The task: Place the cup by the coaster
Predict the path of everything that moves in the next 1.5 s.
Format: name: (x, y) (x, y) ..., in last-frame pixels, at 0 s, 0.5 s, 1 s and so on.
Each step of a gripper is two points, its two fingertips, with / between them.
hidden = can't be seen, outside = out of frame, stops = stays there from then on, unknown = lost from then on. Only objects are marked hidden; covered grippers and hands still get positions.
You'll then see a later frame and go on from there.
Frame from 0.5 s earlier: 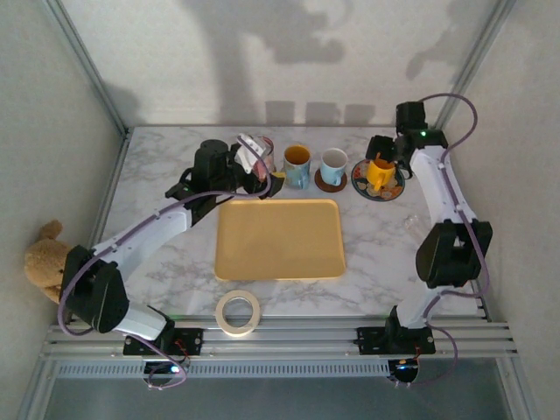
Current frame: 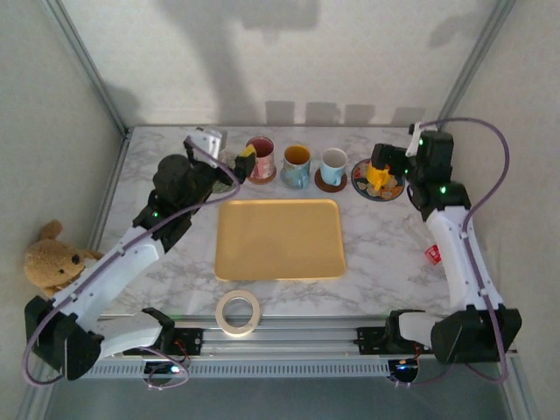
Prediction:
robot's left gripper: (216, 132)/(250, 146) (160, 190)/(194, 184) (149, 206)/(181, 196) (145, 205)/(176, 195)
robot's right gripper: (381, 150)/(414, 157) (374, 184)/(405, 188) (375, 194)/(405, 200) (371, 197)/(400, 201)

